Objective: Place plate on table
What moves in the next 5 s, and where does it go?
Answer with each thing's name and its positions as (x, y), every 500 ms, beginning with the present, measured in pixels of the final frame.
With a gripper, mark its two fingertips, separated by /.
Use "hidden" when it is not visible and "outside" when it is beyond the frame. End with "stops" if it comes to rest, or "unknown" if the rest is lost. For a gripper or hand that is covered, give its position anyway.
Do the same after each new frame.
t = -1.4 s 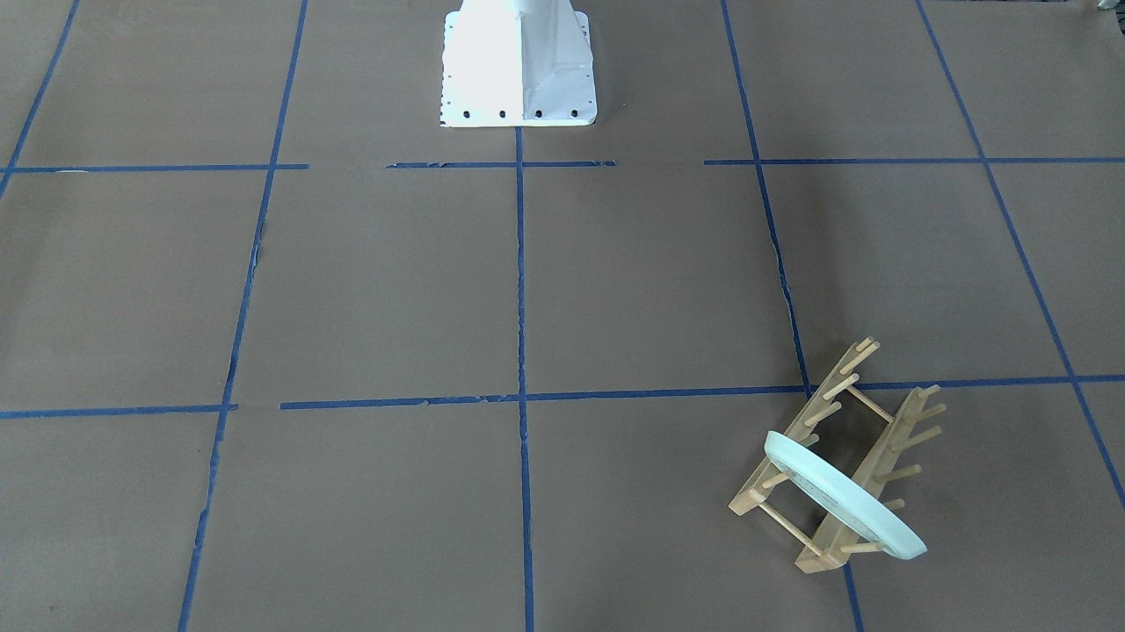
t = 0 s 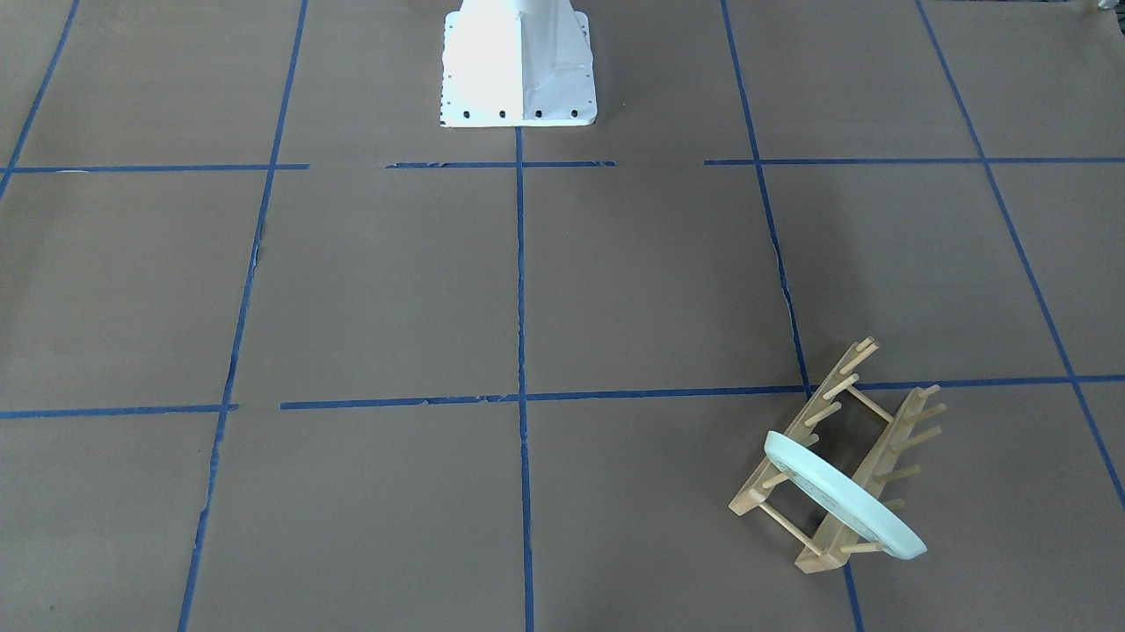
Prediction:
pale blue plate: (846, 495) (846, 495) (846, 495) (846, 495) (846, 495) (847, 493) (848, 490) (858, 474) (763, 390) (680, 315) (659, 280)
robot's left gripper: outside outside/(1081, 339) (985, 417)/(987, 436) (895, 468)/(924, 507) (867, 488)/(890, 526) (871, 510)/(883, 531) (867, 512)/(875, 526) (918, 496)/(919, 497) (837, 394)/(836, 394) (626, 312)/(625, 313) (590, 284)/(589, 285)

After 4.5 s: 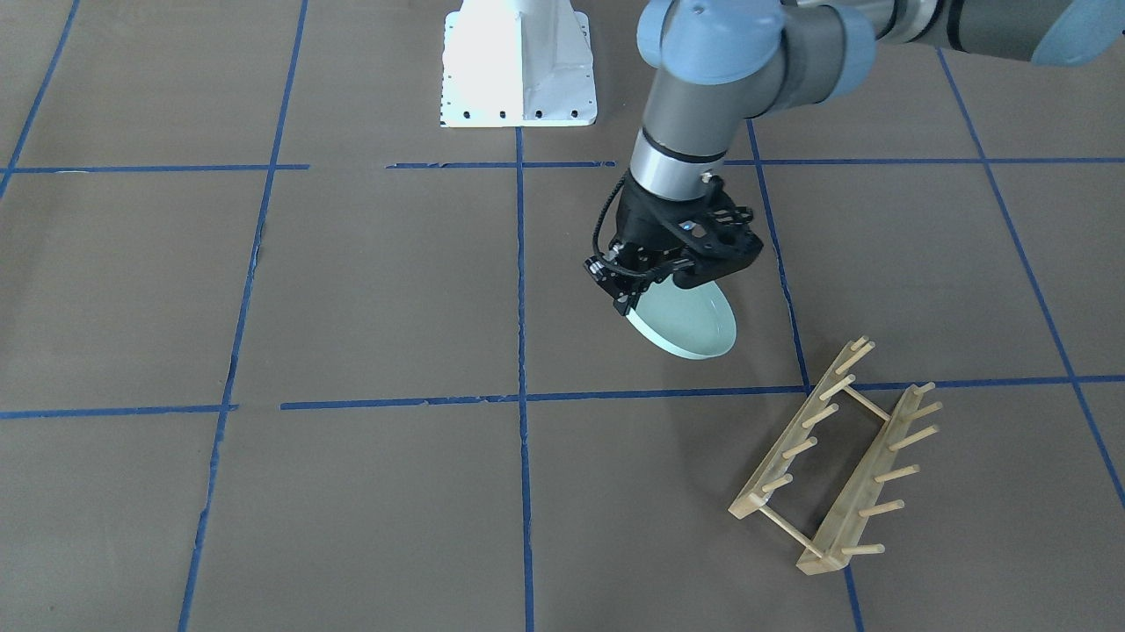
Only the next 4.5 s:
pale blue plate: (678, 312) (658, 278) (645, 256) stops
robot's left gripper: (624, 311)/(622, 311) (589, 283)/(588, 284) (589, 273)/(588, 274) (631, 257)/(588, 267) (791, 313)/(718, 309) (1109, 340)/(1027, 320) outside outside outside outside

